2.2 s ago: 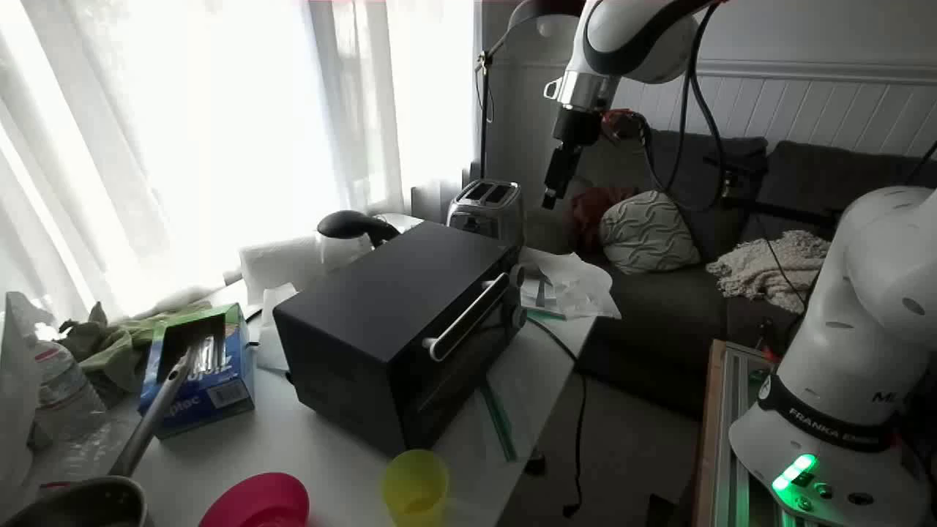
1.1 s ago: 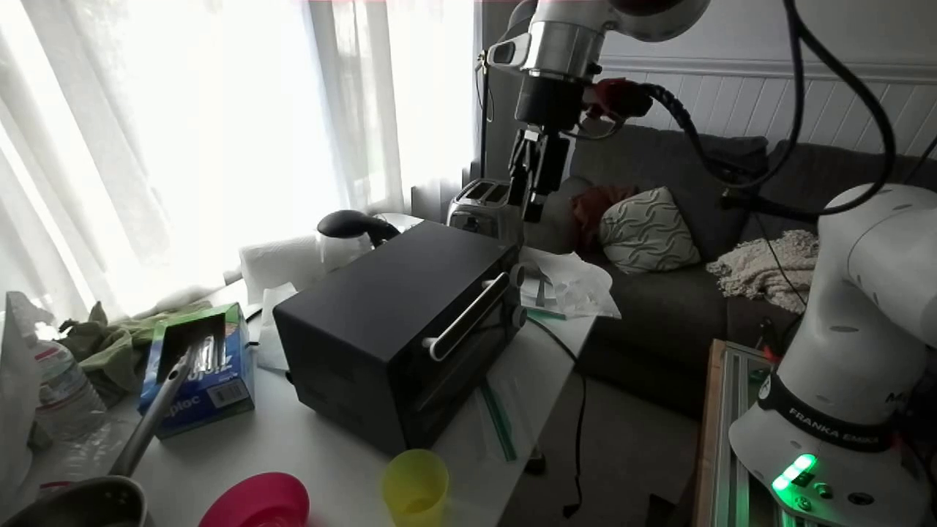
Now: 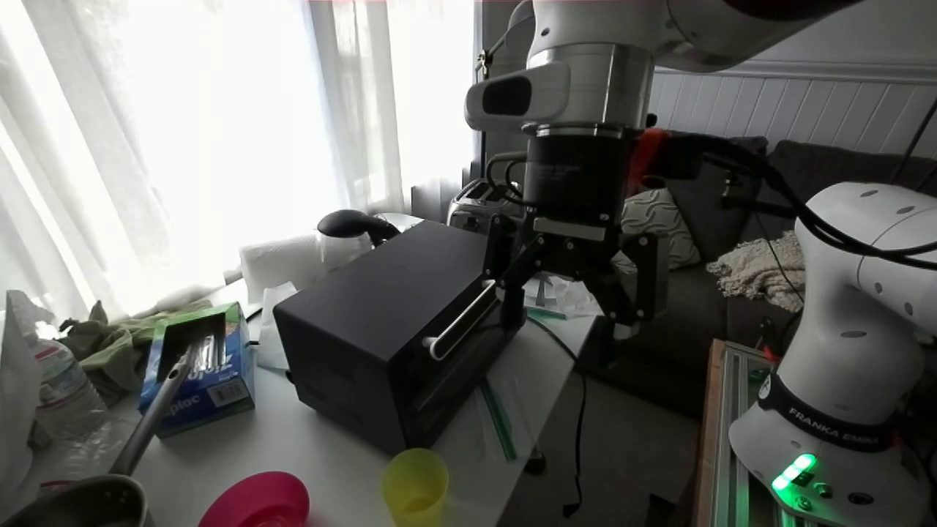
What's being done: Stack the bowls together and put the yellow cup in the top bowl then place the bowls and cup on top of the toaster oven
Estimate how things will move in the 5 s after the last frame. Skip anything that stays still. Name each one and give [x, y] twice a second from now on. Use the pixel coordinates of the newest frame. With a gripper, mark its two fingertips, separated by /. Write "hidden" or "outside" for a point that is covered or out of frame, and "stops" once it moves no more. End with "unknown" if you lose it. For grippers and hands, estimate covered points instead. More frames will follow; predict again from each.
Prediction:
gripper: [514, 327]/[599, 361] [513, 341]/[607, 375] [487, 502]/outside outside outside outside outside outside outside outside outside

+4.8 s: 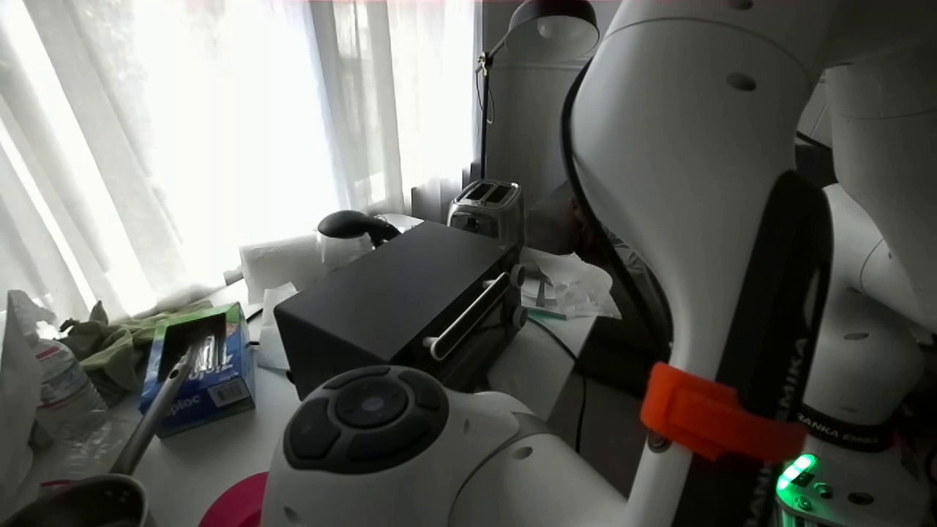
gripper: outside outside outside outside outside outside outside [242, 513]/outside outside outside outside

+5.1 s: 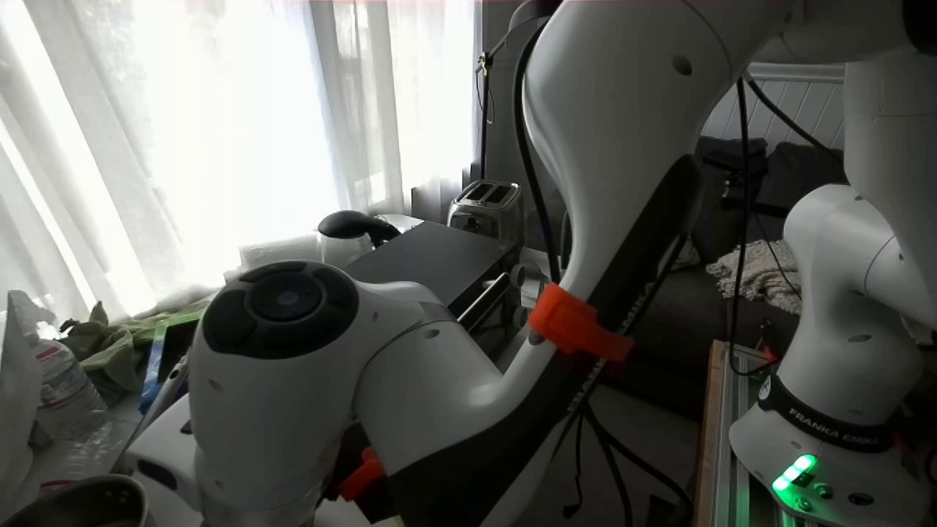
yellow cup: [416, 490] [416, 490] [416, 490] [416, 490] [416, 490] [416, 490] [413, 508] [410, 518] [404, 521] [396, 523] [390, 524]
gripper: outside [275, 501]/outside [353, 443]/[401, 523] [419, 440]/[479, 513] [424, 460]/outside [426, 483]/outside [423, 524]/outside outside [412, 497]/outside [409, 518]/outside outside

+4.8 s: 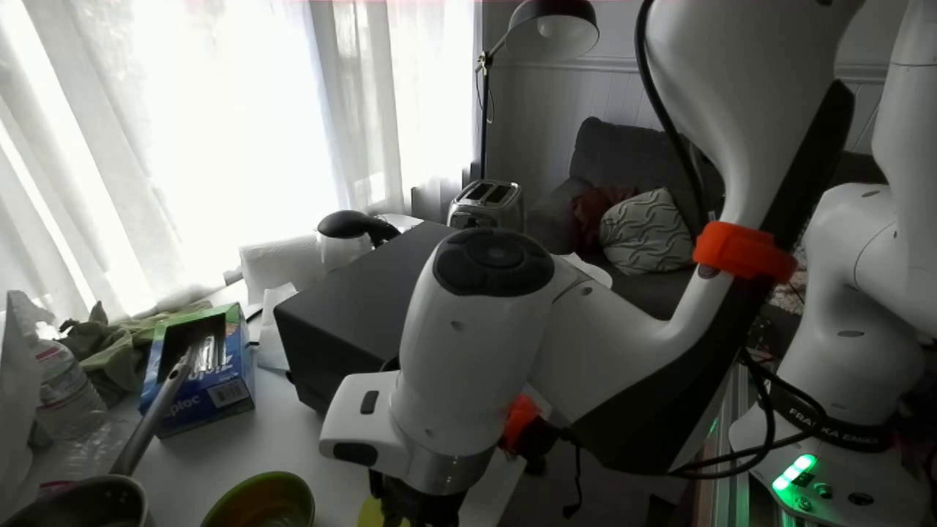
yellow cup: [392, 524] [389, 524] [391, 524] [390, 525] [379, 525] [367, 524] [354, 523] [293, 504] [255, 483] hidden hidden
gripper: outside outside [342, 515]/outside [358, 503]/outside [375, 517]/outside outside outside [317, 523]/[320, 526] [274, 498]/[276, 501] outside outside

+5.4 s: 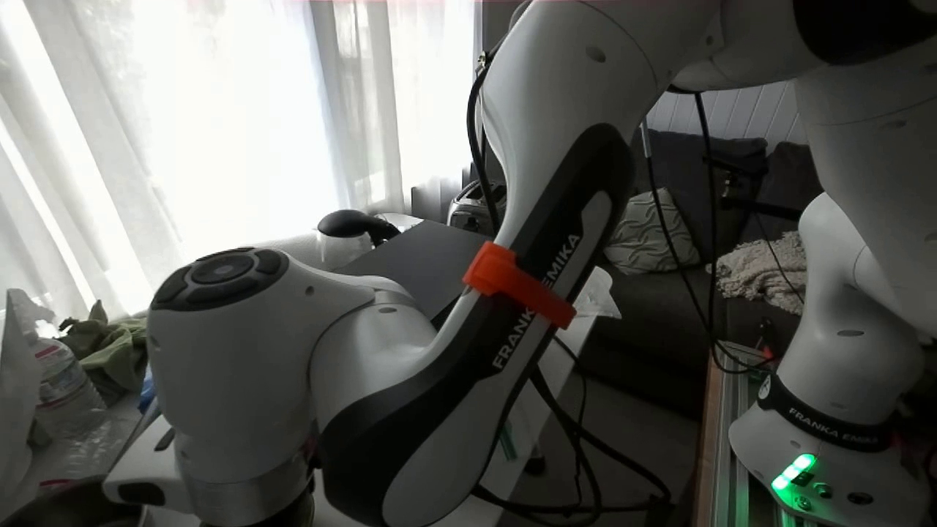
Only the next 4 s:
pink bowl: hidden hidden hidden [242, 468] [268, 387] [323, 311] [384, 285] [389, 302] [389, 302]
green bowl: hidden hidden hidden [240, 458] [266, 376] [322, 300] [384, 275] [389, 293] [389, 293]
yellow cup: hidden hidden hidden [234, 449] [263, 361] [321, 281] [382, 258] [387, 275] [387, 275]
gripper: outside outside outside outside [272, 401]/[275, 408] [353, 303]/[354, 309] [384, 298]/[384, 303] [387, 291]/[389, 314] [395, 227]/[395, 280]

